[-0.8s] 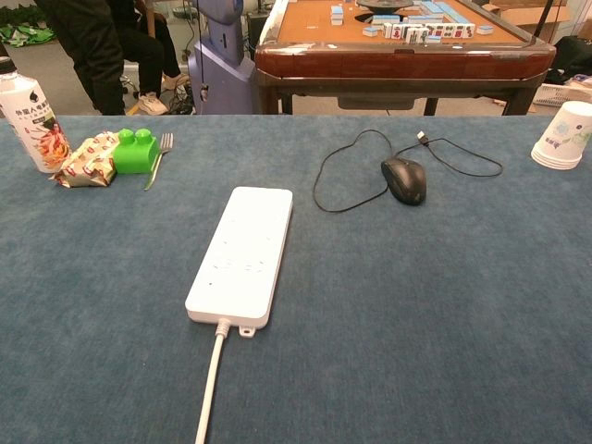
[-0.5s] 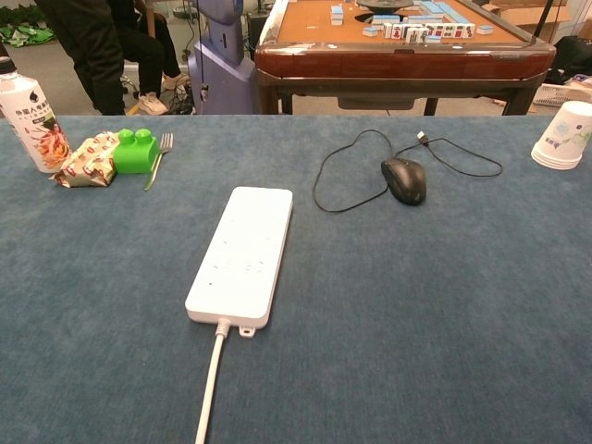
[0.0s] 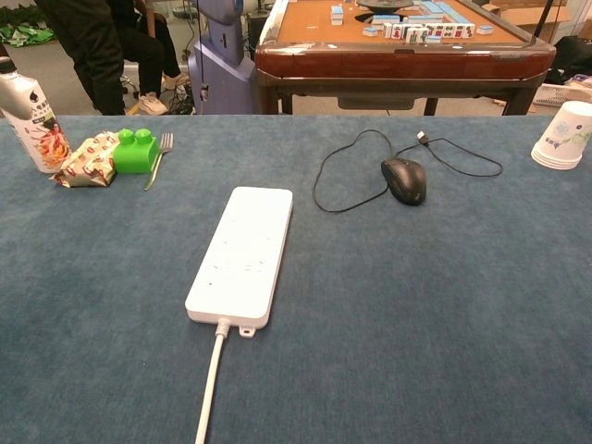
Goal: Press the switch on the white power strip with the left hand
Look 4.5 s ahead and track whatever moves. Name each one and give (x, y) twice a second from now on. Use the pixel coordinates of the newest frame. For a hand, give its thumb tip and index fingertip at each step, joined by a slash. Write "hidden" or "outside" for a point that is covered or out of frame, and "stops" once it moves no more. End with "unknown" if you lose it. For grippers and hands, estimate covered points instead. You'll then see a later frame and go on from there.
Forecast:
white and black robot hand: (0, 153)/(28, 117) (115, 194)/(167, 179) (207, 233)/(277, 234) (209, 260)/(270, 262) (211, 276)/(266, 278) (199, 281)/(251, 283) (182, 281)/(231, 286) (185, 281)/(232, 288) (185, 274)/(232, 281) (106, 191)/(165, 180)

